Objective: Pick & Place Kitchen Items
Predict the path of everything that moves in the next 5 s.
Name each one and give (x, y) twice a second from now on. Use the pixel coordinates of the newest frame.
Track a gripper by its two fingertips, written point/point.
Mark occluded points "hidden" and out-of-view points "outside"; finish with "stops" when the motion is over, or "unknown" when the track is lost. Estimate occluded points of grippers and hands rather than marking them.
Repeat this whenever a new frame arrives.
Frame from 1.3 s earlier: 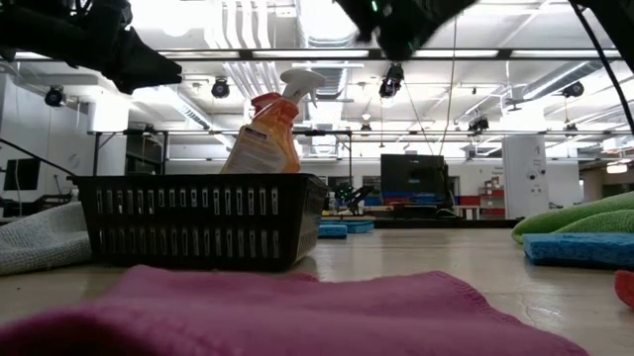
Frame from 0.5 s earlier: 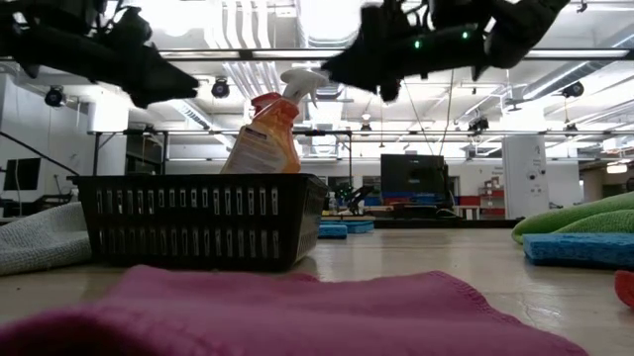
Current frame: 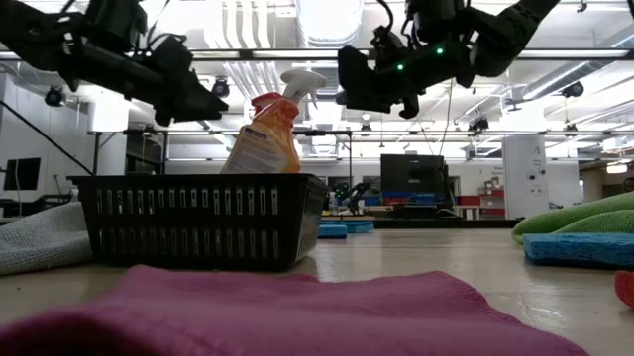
robot's left gripper: (223, 117)/(229, 110) (215, 139)/(223, 134) (210, 146)/(219, 143) (212, 174)/(222, 173) (215, 173)/(226, 173) (217, 124)/(224, 119) (208, 99)/(209, 90) stops
robot's right gripper: (336, 103)/(344, 106) (331, 107)/(335, 109) (333, 106)/(335, 107) (333, 105)/(336, 106) (335, 97)/(337, 98) (330, 92)/(332, 93) (306, 35)/(306, 37) (332, 39)/(325, 60) (482, 54)/(451, 92) (632, 144)/(586, 161) outside/(620, 209)

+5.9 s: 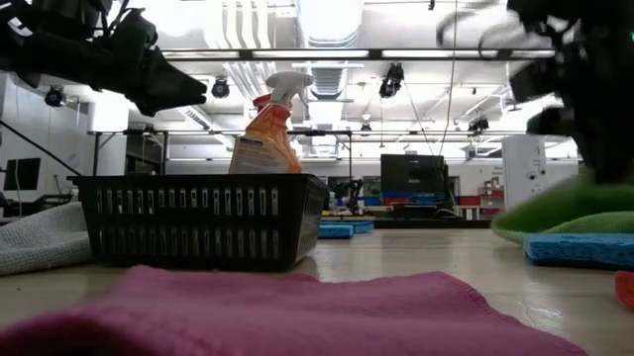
green cloth: (582, 213) (479, 61) (584, 21) hidden hidden hidden hidden hidden hidden hidden hidden
robot's left gripper: (207, 99)/(207, 90) (207, 95)/(208, 87) (207, 96)/(208, 86) (206, 100)/(208, 90) (201, 123)/(204, 114) (204, 105)/(207, 95) (204, 104)/(207, 94) (204, 104)/(207, 94) (204, 104)/(207, 94) (207, 95)/(206, 81) (191, 112)/(192, 92)
robot's right gripper: (607, 187)/(607, 187) outside outside outside outside outside outside outside outside outside outside

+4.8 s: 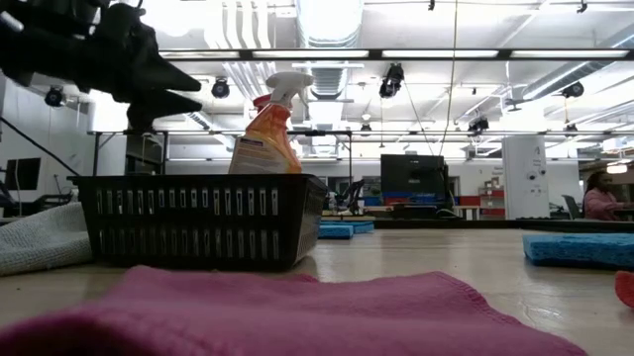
gray cloth: (61, 238) (61, 238) (61, 239) (61, 240) (77, 229) (156, 173) (235, 116) (311, 68) (407, 83) (426, 90) (443, 69)
robot's left gripper: (202, 107)/(200, 88) (168, 135)/(174, 119) (128, 181)/(134, 178) (102, 220)/(104, 228) (103, 221)/(103, 221) (164, 125)/(164, 125) (243, 14)/(243, 13) outside outside outside outside
robot's right gripper: outside outside outside outside outside outside outside outside outside/(396, 12) (396, 11)/(394, 26) outside

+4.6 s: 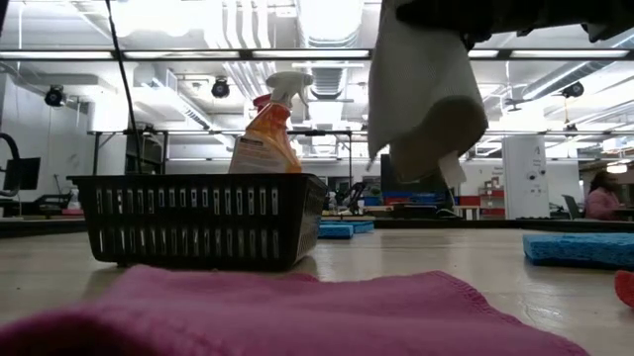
gray cloth: (426, 91) (448, 64) (521, 37) (612, 22) hidden hidden hidden hidden hidden hidden hidden
robot's left gripper: outside outside (269, 30)/(268, 16) (253, 54)/(252, 41) stops
robot's right gripper: (396, 18)/(395, 25) outside outside outside outside outside outside outside outside outside outside

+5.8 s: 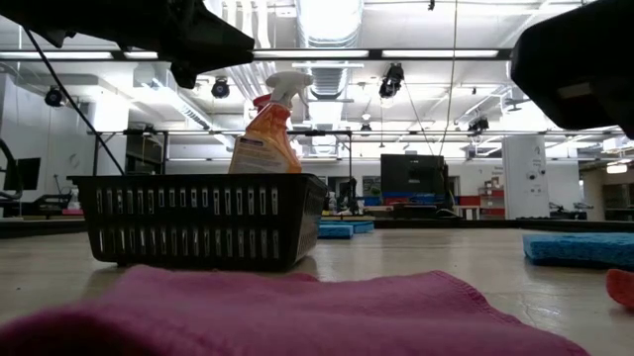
robot's left gripper: (253, 56)/(253, 44) (253, 56)/(253, 44) (253, 56)/(253, 44) (253, 56)/(253, 44) (253, 56)/(253, 44) (252, 60)/(252, 48) (252, 60)/(252, 48) (252, 60)/(252, 48) (243, 6)/outside (266, 1)/outside (261, 81)/(222, 52)

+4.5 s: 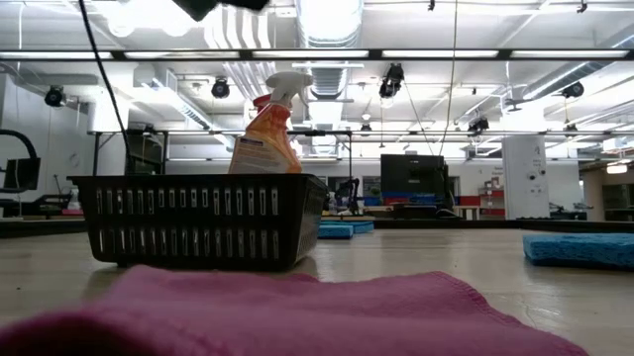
pink cloth: (292, 316) (292, 316) (292, 316) (292, 316) (295, 314) (308, 304) (364, 266) (458, 152) (520, 40) (548, 25) (560, 16)
black plastic basket: (201, 221) (201, 221) (201, 221) (201, 221) (208, 220) (221, 220) stops
robot's left gripper: (266, 1)/outside (261, 81)/(222, 52) (203, 171)/(125, 151) (202, 227)/(84, 232) (217, 245)/(82, 264) (215, 303)/outside (177, 301)/(171, 303) (280, 122)/(280, 122) (408, 35)/(408, 35) (453, 23)/(453, 23) outside

